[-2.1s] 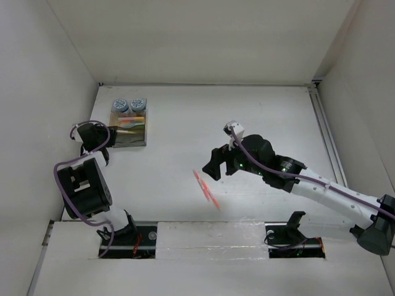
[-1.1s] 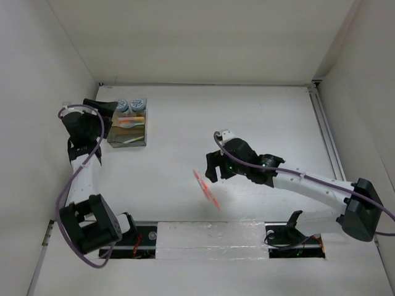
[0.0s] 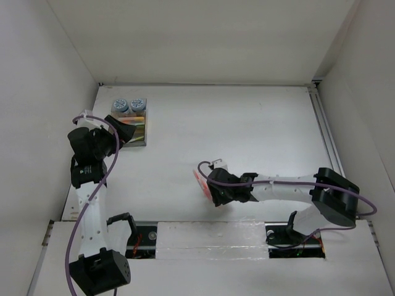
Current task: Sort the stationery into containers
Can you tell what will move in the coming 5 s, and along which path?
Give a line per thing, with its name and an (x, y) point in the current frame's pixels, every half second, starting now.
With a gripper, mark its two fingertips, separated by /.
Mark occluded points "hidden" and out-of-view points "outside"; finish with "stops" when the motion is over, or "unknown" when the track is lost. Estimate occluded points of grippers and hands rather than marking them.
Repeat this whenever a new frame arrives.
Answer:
orange highlighter pen: (210, 194) (212, 192) (213, 191) (202, 182) (171, 159) (155, 153) (151, 152) (145, 147) (131, 133) (124, 126) (125, 129)
robot's left gripper: (120, 138)/(135, 126) (121, 138)/(136, 127) (121, 138)/(136, 127) (131, 139)/(144, 129) (140, 139)/(150, 131) (142, 138)/(149, 132) (145, 135)/(146, 134) (137, 134)/(137, 133) (113, 126)/(113, 125) (102, 116)/(102, 115) (106, 124)/(106, 123)
robot's right gripper: (214, 201)/(223, 197) (214, 198)/(222, 195) (216, 194)/(218, 194) (211, 187)/(211, 187) (173, 160)/(173, 160) (157, 154)/(157, 154) (153, 152)/(153, 152) (154, 154)/(174, 144) (182, 171)/(201, 162) (188, 176)/(206, 167) (189, 179)/(207, 171)

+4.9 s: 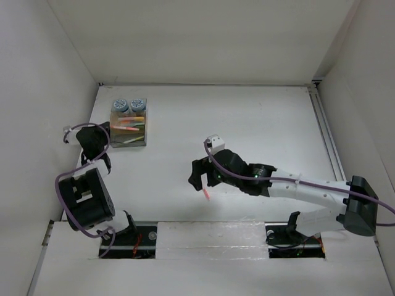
orange highlighter pen: (125, 128) (125, 132) (127, 137) (125, 139) (123, 140) (123, 140) hidden hidden hidden hidden hidden
pink highlighter pen: (201, 186) (201, 186) (201, 186) (201, 186) (201, 186) (201, 186) (199, 185) (171, 164) (161, 158) (159, 159) (154, 154)
robot's left gripper: (106, 124)/(106, 122) (107, 128)/(107, 127) (110, 134)/(110, 131) (112, 135)/(113, 118) (105, 110)/(110, 90) (110, 128)/(124, 111) (133, 147)/(146, 134) (147, 147)/(157, 137) (149, 145)/(156, 139) (152, 143)/(154, 141) (150, 140)/(151, 139)
robot's right gripper: (189, 179)/(207, 170) (191, 182)/(209, 173) (191, 181)/(210, 172) (191, 183)/(209, 174) (192, 187)/(208, 179) (199, 187)/(205, 184) (199, 185)/(200, 185) (162, 155)/(162, 155) (162, 156)/(162, 156) (157, 154)/(157, 154) (152, 159)/(172, 150)

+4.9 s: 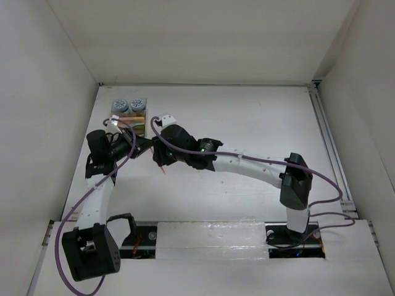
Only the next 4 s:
pink highlighter pen: (157, 158) (142, 139) (125, 120) (125, 128) (126, 129) (127, 131) stops
robot's left gripper: (153, 142)/(154, 141) (130, 130)/(130, 128) (110, 115)/(110, 113) (111, 123)/(111, 122) (110, 128)/(110, 127) (110, 130)/(111, 126) (112, 130)/(114, 114) (110, 110)/(121, 93) (116, 143)/(135, 135)
robot's right gripper: (154, 157)/(162, 153) (178, 164)/(198, 156) (194, 174)/(213, 167) (193, 177)/(211, 170) (195, 177)/(214, 170) (195, 178)/(214, 170) (195, 178)/(214, 170) (211, 166)/(232, 160) (275, 151)/(296, 150)

